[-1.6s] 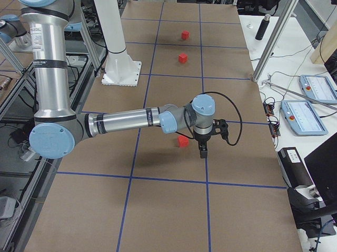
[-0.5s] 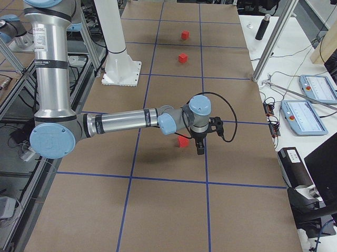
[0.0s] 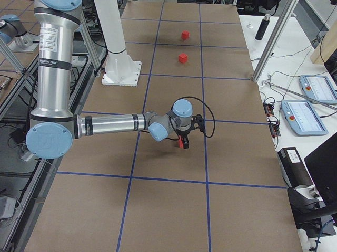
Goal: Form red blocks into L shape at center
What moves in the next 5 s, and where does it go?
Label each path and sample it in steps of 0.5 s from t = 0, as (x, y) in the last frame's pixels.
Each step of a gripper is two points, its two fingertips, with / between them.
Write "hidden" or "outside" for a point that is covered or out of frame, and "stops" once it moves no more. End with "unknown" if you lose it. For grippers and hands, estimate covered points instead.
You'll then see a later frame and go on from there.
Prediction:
red cube: (183, 141) (183, 142) (183, 140) (188, 119) (191, 97) (187, 79) (184, 71) (182, 73) stops
robot's left gripper: outside outside outside outside outside outside outside outside outside outside (190, 7)/(190, 10)
robot's right gripper: (181, 132)/(185, 146) (180, 132)/(184, 145) (181, 135)/(184, 146) (185, 123)/(187, 131) (191, 91)/(191, 98) (186, 70)/(186, 76) (184, 68)/(183, 74) (181, 70)/(180, 75) (181, 71)/(180, 76) (181, 67)/(180, 75) (183, 64)/(182, 74)

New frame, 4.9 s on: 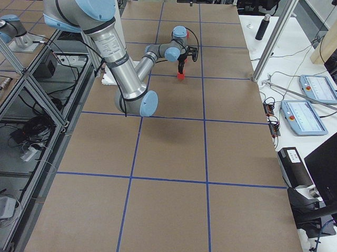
robot's left gripper: (190, 4)/(190, 7) (189, 24)/(192, 28) (182, 40)/(188, 44) (178, 50)/(185, 54) (176, 54)/(184, 58) (177, 55)/(184, 59) (179, 56)/(185, 60) (181, 57)/(185, 59) (190, 56)/(192, 59) (199, 65)/(199, 68) (195, 71)/(195, 75)
robot's right gripper: (183, 64)/(181, 74) (187, 73)/(186, 84) (188, 80)/(188, 91) (188, 82)/(188, 93) stops

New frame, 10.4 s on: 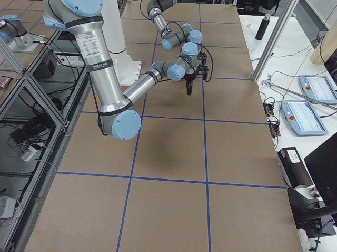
robot's left gripper: (189, 70)/(188, 77) (191, 59)/(191, 66) (187, 38)/(187, 44) (188, 24)/(185, 30) (189, 27)/(184, 32) (189, 30)/(184, 35) (188, 31)/(184, 36) (187, 32)/(183, 37) (187, 34)/(184, 37) (188, 32)/(187, 36) (189, 37)/(191, 40)

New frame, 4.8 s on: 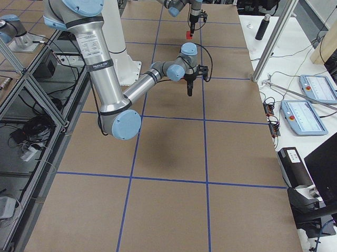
robot's left gripper: (190, 33)/(190, 37) (188, 45)/(192, 48) (190, 57)/(196, 59) (187, 62)/(193, 64) (185, 63)/(191, 65) (184, 64)/(190, 66) stops

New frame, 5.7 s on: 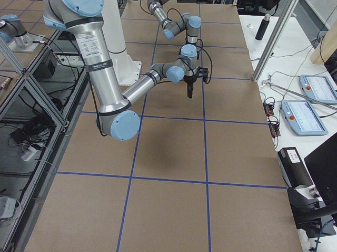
robot's left gripper: (181, 62)/(192, 64) (178, 60)/(189, 62) (174, 62)/(185, 65) (173, 63)/(184, 65) (173, 63)/(184, 66) (173, 63)/(184, 66) (173, 63)/(184, 66) (174, 63)/(184, 66) (174, 64)/(185, 66) (175, 63)/(186, 66) (178, 59)/(189, 62)

